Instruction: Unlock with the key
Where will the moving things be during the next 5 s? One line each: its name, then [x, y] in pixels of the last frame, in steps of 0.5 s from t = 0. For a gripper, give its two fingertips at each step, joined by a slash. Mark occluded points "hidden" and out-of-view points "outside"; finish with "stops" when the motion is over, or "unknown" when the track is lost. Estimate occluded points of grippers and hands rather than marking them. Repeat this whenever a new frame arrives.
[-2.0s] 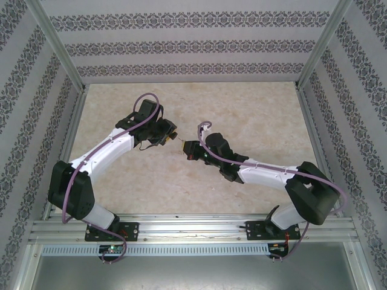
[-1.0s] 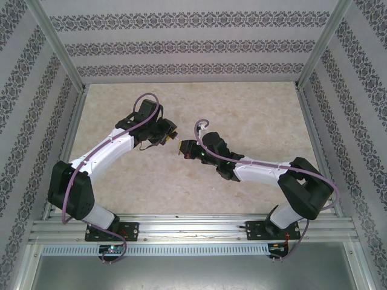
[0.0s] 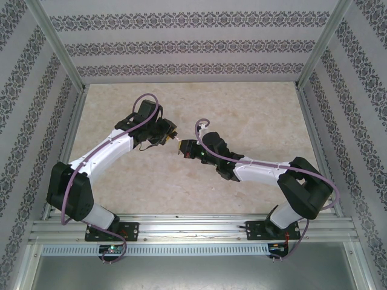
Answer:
small black padlock: [172, 135] [172, 135] [173, 134] [173, 134] [173, 134] [173, 133] [173, 132] [173, 131] [172, 129] [170, 127] [169, 126]
silver keys on a ring: [178, 146] [179, 146] [179, 145] [180, 145] [180, 145] [179, 145] [179, 143] [178, 142] [176, 140] [174, 138] [171, 137]
robot's left gripper: [170, 136]/[174, 130] [170, 136]/[174, 130] [170, 135]/[174, 129] [170, 135]/[174, 129] [170, 135]/[174, 129] [170, 135]/[175, 129] [171, 134]/[175, 128] [170, 133]/[174, 128] [168, 129]/[172, 124] [166, 126]/[170, 122] [166, 126]/[169, 121]
robot's right gripper: [180, 143]/[180, 143] [180, 144]/[180, 144] [180, 144]/[180, 144] [181, 142]/[181, 142] [181, 142]/[182, 142] [181, 143]/[181, 143] [180, 142]/[180, 142] [179, 140]/[179, 140] [175, 137]/[175, 137] [172, 134]/[172, 134] [171, 134]/[171, 134]

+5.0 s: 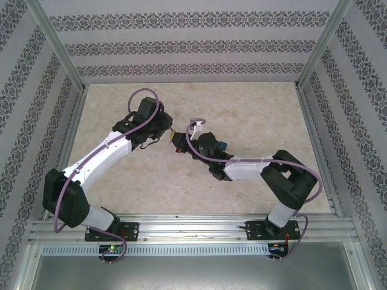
small black padlock: [169, 126] [169, 126] [169, 126] [168, 125] [168, 124] [169, 125] [173, 127] [174, 128] stops
silver keys on a ring: [171, 137] [171, 137] [171, 137] [171, 136] [171, 135] [173, 135] [176, 137] [179, 138] stops
robot's left gripper: [166, 126]/[169, 121] [167, 127]/[171, 123] [166, 126]/[170, 122] [165, 124]/[168, 120] [165, 124]/[168, 120] [168, 125]/[171, 121] [172, 127]/[175, 123] [173, 128]/[176, 124] stops
robot's right gripper: [171, 134]/[171, 134] [173, 135]/[173, 135] [171, 134]/[172, 134] [170, 132]/[170, 132] [170, 132]/[170, 132] [173, 133]/[174, 133] [177, 136]/[177, 136] [176, 137]/[180, 136] [184, 138]/[188, 138] stops

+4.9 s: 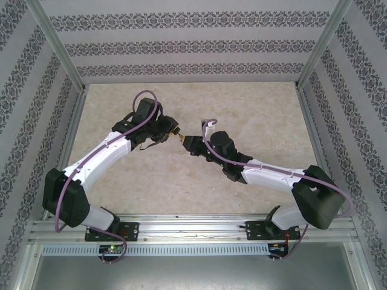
silver keys on a ring: [181, 138] [180, 140] [180, 138] [180, 139] [180, 139] [180, 139] [178, 136] [176, 133] stops
robot's right gripper: [183, 138]/[186, 138] [182, 138]/[185, 138] [182, 138]/[185, 138] [182, 138]/[185, 138] [180, 136]/[182, 136] [181, 136]/[181, 136] [179, 133]/[179, 133] [176, 129]/[176, 129] [176, 128]/[176, 128] [177, 129]/[178, 129] [187, 134]/[191, 135]

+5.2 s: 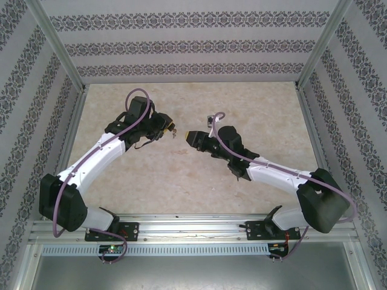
robot's right gripper: [186, 134]/[190, 135] [176, 129]/[181, 130] [174, 129]/[178, 130] stops

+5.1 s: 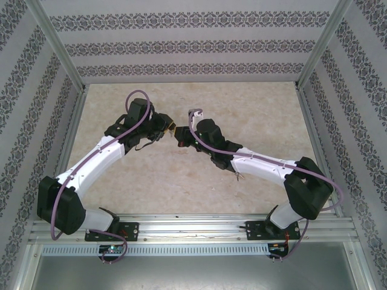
small black padlock: [171, 126] [170, 123] [168, 121] [170, 132] [171, 144] [171, 144] [170, 144] [169, 145] hidden [160, 146] [161, 146]
silver keys on a ring: [172, 132] [169, 129] [168, 128] [172, 132] [177, 136] hidden hidden hidden hidden hidden [172, 145]
robot's left gripper: [169, 126]/[172, 123] [168, 123]/[170, 120] [166, 122]/[169, 119] [170, 122]/[172, 119] [168, 121]/[171, 118] [147, 141]/[153, 134] [133, 155]/[139, 146] [132, 156]/[139, 147] [133, 157]/[139, 148] [135, 155]/[141, 146] [154, 146]/[162, 138]
robot's right gripper: [175, 129]/[175, 129] [174, 126]/[174, 126] [173, 125]/[173, 125] [174, 129]/[174, 131] [181, 133]/[181, 133] [177, 134]/[182, 135] [169, 143]/[174, 145] [167, 146]/[173, 148] [153, 150]/[160, 151] [172, 147]/[178, 148] [207, 140]/[213, 142]

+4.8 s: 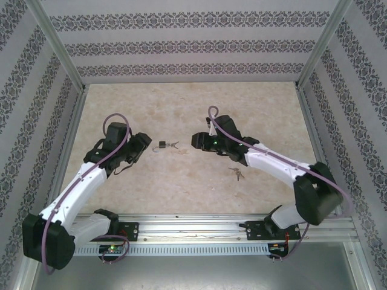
silver keys on a ring: [238, 173] [238, 173] [238, 173] [238, 174] [237, 175] [237, 175] [235, 175] hidden [219, 148] [211, 135] [209, 130]
robot's left gripper: [143, 150]/[149, 141] [172, 139]/[181, 133] [184, 142]/[193, 136] [185, 148]/[194, 143] [186, 147]/[195, 142] [186, 148]/[195, 143] [186, 149]/[195, 145] [186, 149]/[195, 144] [191, 141]/[198, 136] [205, 126]/[207, 123] [208, 131]/[209, 129]
robot's right gripper: [192, 141]/[199, 142] [225, 147]/[232, 149] [240, 160]/[246, 163] [238, 168]/[245, 170] [235, 168]/[242, 171] [234, 171]/[240, 173] [232, 171]/[232, 172] [228, 166]/[229, 166] [222, 147]/[222, 147] [211, 129]/[211, 129] [209, 121]/[209, 121]

